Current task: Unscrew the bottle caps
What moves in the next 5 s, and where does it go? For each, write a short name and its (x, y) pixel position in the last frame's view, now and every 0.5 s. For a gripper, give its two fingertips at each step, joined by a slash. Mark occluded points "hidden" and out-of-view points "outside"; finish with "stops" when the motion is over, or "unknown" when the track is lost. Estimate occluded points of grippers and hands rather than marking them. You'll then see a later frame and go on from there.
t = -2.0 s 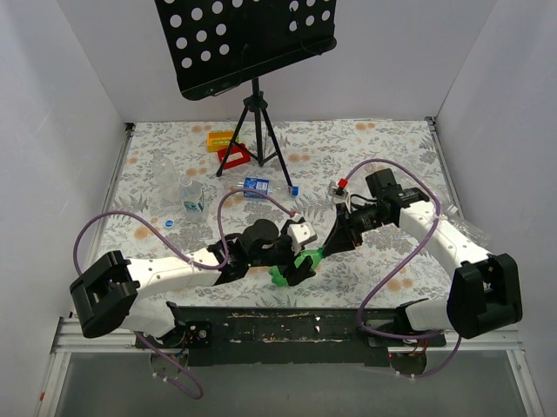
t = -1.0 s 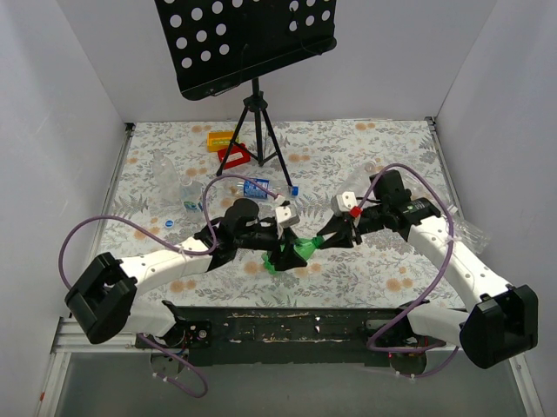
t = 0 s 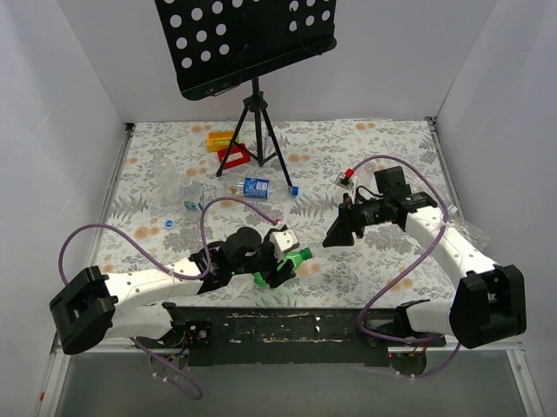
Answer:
robot's right gripper: (322, 243)/(326, 234) (320, 246)/(324, 239) (319, 246)/(323, 239) (319, 245)/(322, 239) (319, 246)/(322, 241) (319, 246)/(322, 241) (315, 246)/(319, 244) (312, 251)/(314, 250) (314, 252)/(314, 250) (314, 253)/(311, 243) (313, 252)/(311, 243)

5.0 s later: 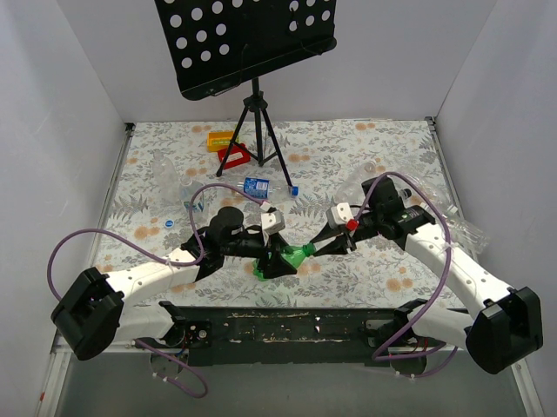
robot's right gripper: (313, 252)/(311, 243) (317, 253)/(315, 230) (324, 254)/(323, 234) (319, 244)/(325, 236) (309, 247)/(314, 245) (310, 247)/(312, 246) (309, 257)/(307, 250) (309, 255)/(306, 245) (308, 255)/(306, 246) (312, 257)/(309, 235) (321, 253)/(321, 233)

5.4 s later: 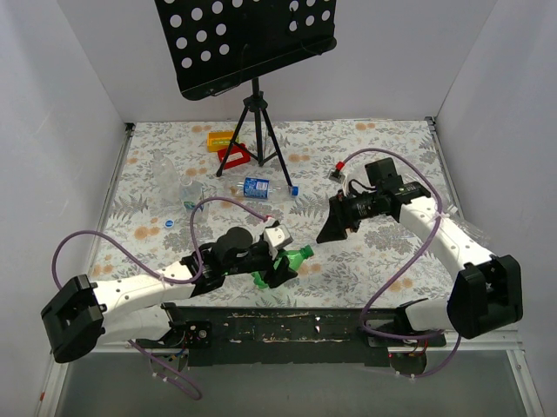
green plastic bottle: (281, 267) (285, 264) (285, 263) (277, 263) (269, 260) (256, 247) (244, 233) (225, 227) (220, 228) (224, 229) (244, 233)
robot's left gripper: (289, 256)/(297, 273) (293, 251)/(303, 268) (294, 251)/(304, 267) (288, 258)/(292, 272) (284, 255)/(287, 270) (268, 234)/(276, 250) (251, 223)/(264, 237) (229, 212)/(244, 226) (224, 216)/(240, 230) (229, 217)/(243, 231) (251, 222)/(263, 237)
robot's right gripper: (316, 240)/(323, 232) (308, 246)/(313, 244) (309, 244)/(311, 244) (302, 251)/(299, 244) (306, 249)/(304, 241) (312, 241)/(312, 234) (303, 237)/(305, 232) (248, 232)/(252, 228) (222, 219)/(231, 212) (252, 227)/(258, 214) (290, 227)/(285, 201)

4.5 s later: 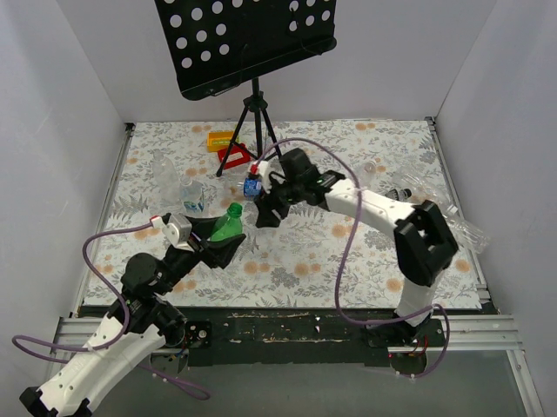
green plastic bottle: (225, 229) (245, 233) (253, 237) (253, 238) (253, 239) (254, 247) (259, 242) (259, 243) (253, 244) (241, 241) (229, 238)
robot's left gripper: (230, 218)/(244, 232) (253, 222)/(264, 238) (262, 227)/(271, 243) (262, 227)/(272, 242) (261, 228)/(272, 243) (256, 218)/(276, 241) (256, 227)/(273, 250) (264, 235)/(270, 243) (255, 235)/(263, 244) (243, 235)/(253, 242) (231, 230)/(242, 234)
robot's right gripper: (257, 225)/(262, 211) (289, 226)/(283, 201) (273, 229)/(265, 211) (270, 228)/(263, 213) (266, 227)/(264, 221) (266, 233)/(264, 225) (266, 231)/(265, 223) (266, 233)/(264, 224) (270, 232)/(266, 206) (315, 227)/(316, 201) (324, 236)/(324, 213)

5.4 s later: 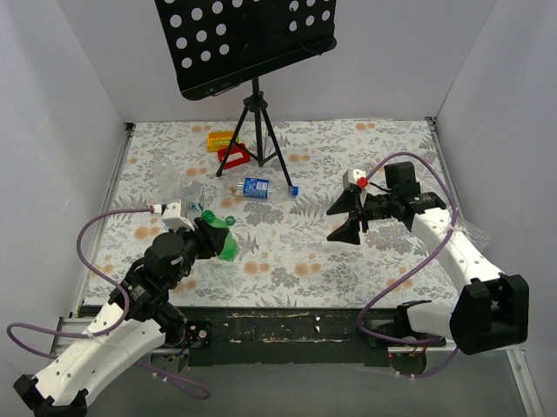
green plastic bottle: (220, 236) (203, 235) hidden hidden hidden (181, 228) (181, 228) (181, 228) (181, 228) (181, 228) hidden
robot's left gripper: (214, 229)/(226, 228) (195, 231)/(207, 226) (172, 226)/(182, 218) (169, 223)/(180, 215) (162, 230)/(184, 212) (160, 231)/(185, 211) (163, 227)/(188, 208) (166, 217)/(193, 200) (191, 206)/(221, 202) (214, 207)/(242, 214) (225, 216)/(249, 228)
robot's right gripper: (326, 237)/(326, 213) (328, 237)/(327, 214) (330, 236)/(330, 213) (331, 237)/(331, 213) (333, 236)/(333, 213) (334, 237)/(333, 214) (334, 237)/(334, 213) (334, 237)/(334, 213) (337, 233)/(338, 211) (340, 229)/(343, 208) (379, 221)/(378, 195)

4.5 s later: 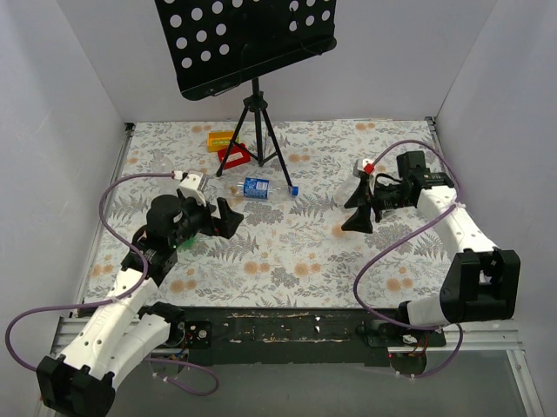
clear bottle with black cap: hidden (386, 202) (386, 202) (349, 233) (341, 252) (336, 258) (329, 252) (322, 246) (303, 243) (286, 250) (282, 253)
robot's left gripper: (216, 207)/(243, 215) (226, 216)/(249, 228) (226, 214)/(250, 227) (232, 215)/(253, 230) (243, 224)/(261, 238) (295, 240)/(311, 260) (315, 239)/(335, 258) (320, 245)/(327, 253) (293, 248)/(302, 260) (274, 250)/(282, 264) (273, 251)/(281, 266)
robot's right gripper: (341, 227)/(344, 206) (383, 218)/(381, 193) (388, 213)/(383, 194) (355, 238)/(350, 222) (325, 251)/(320, 227) (357, 213)/(368, 195) (360, 213)/(371, 198) (361, 212)/(372, 197) (363, 214)/(376, 194) (335, 244)/(336, 225) (319, 257)/(320, 239)

